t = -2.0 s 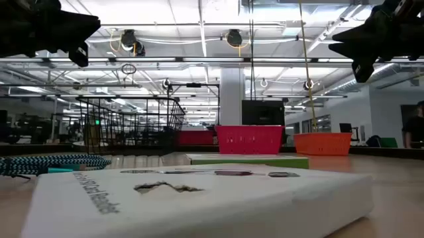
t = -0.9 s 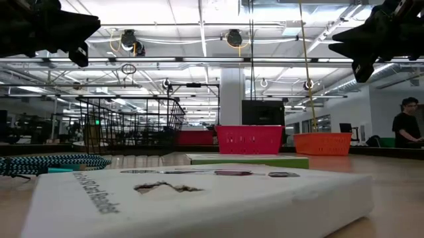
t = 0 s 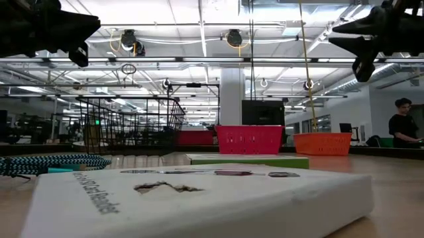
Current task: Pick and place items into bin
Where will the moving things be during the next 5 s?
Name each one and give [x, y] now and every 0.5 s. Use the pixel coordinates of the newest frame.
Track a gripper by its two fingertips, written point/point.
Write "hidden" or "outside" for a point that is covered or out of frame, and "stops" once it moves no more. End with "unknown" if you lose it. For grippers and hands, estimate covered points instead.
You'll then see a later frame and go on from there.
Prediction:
grey coiled cable: hidden hidden hidden hidden hidden hidden [420, 176] [408, 169] [341, 114] [271, 55] [222, 20]
robot's left gripper: [100, 22]/[98, 19] [100, 22]/[98, 19] [109, 33]/[108, 31] [103, 8]/[101, 4] [104, 11]/[102, 7] [104, 12]/[102, 8] [105, 13]/[103, 9] [105, 13]/[103, 9] [105, 13]/[103, 9] outside [121, 25]/[115, 6]
robot's right gripper: [333, 31]/[330, 40] [335, 3]/[331, 13] outside outside outside/[410, 59] outside outside outside outside [302, 49]/[302, 49] [244, 6]/[244, 6]

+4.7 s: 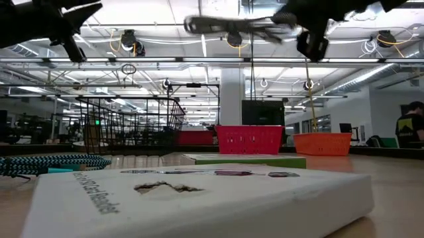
grey coiled cable: [238, 28] [207, 13] [185, 1] [180, 4] [173, 6] [153, 31] [134, 72] [119, 92] [126, 90] [136, 118] [144, 146]
robot's left gripper: [104, 4]/outside [136, 15]/outside [164, 5]/outside [174, 11]/outside [174, 10]/[174, 6] [153, 30]/[154, 26] [131, 80]/[134, 77] [132, 96]/[138, 90] [136, 89]/[141, 84] [135, 87]/[141, 79] [147, 78]/[155, 62]
robot's right gripper: [268, 16]/[268, 16] [226, 8]/[226, 8] outside outside outside outside outside stops

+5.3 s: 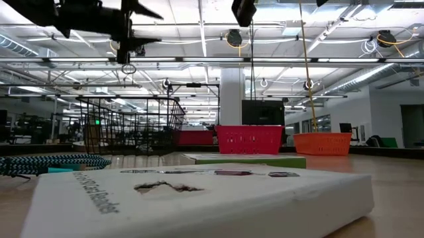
teal and black braided cable: [52, 165] [52, 165] [52, 165] [52, 165] [52, 165] [52, 165] [52, 165] [51, 165] [54, 161] [93, 125] [171, 33]
robot's left gripper: [164, 37]/[165, 16] outside outside outside outside outside outside outside outside [83, 132]/[88, 129] [196, 20]/[197, 18]
robot's right gripper: outside [210, 5]/[208, 24] [225, 12]/[222, 36] [251, 34]/[246, 53] [259, 30]/[253, 49] [260, 25]/[254, 44] [254, 32]/[251, 48] [254, 32]/[251, 48] [252, 30]/[249, 46] [246, 20]/[248, 41] outside/[232, 10]

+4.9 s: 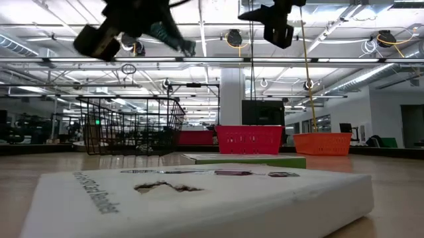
teal and black braided cable: [168, 36] [182, 22] [195, 7] hidden [200, 27] [190, 41] [172, 63] [163, 97] [164, 130] [160, 135] [160, 135]
robot's left gripper: [182, 42]/[184, 40] outside outside outside outside [135, 23]/[148, 0] [128, 15]/outside [127, 13]/outside [125, 12]/outside [122, 11]/outside outside
robot's right gripper: outside/[238, 16] outside/[217, 2] outside/[199, 4] outside [202, 13]/[202, 16] [192, 30]/[192, 33] [167, 46]/[167, 48] [167, 73]/[169, 76] [161, 58]/[168, 70] [172, 6]/[175, 24] [218, 27]/[219, 45]

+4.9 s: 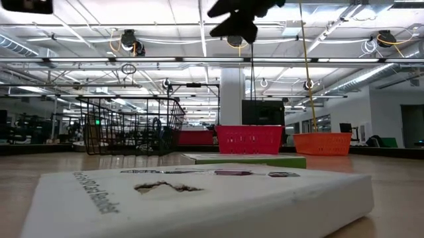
white power adapter: hidden hidden hidden hidden hidden hidden hidden [33, 124] [164, 86] [200, 87] [236, 89]
robot's left gripper: outside outside outside outside outside outside outside [25, 115]/[21, 108] [158, 82]/[165, 70] [205, 73]/[210, 64] [232, 72]/[238, 66]
robot's right gripper: [210, 17]/[212, 35] [230, 21]/[231, 43] [230, 17]/[232, 40] [229, 19]/[232, 41] [229, 19]/[232, 41] [229, 18]/[232, 41] [229, 18]/[232, 40] [229, 15]/[232, 38] outside/[246, 1] outside outside

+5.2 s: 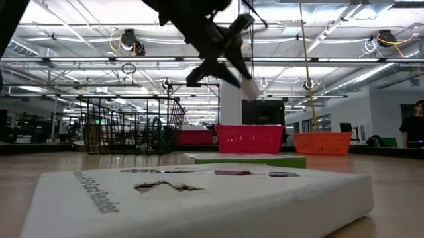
white power adapter: [250, 89] [237, 126] [238, 139] stops
robot's left gripper: [241, 88]/[248, 82] [229, 119]/[238, 114] [228, 124]/[243, 115] [241, 95]/[262, 71] [215, 36]/[232, 8] [194, 43]/[211, 21] [192, 44]/[207, 24] stops

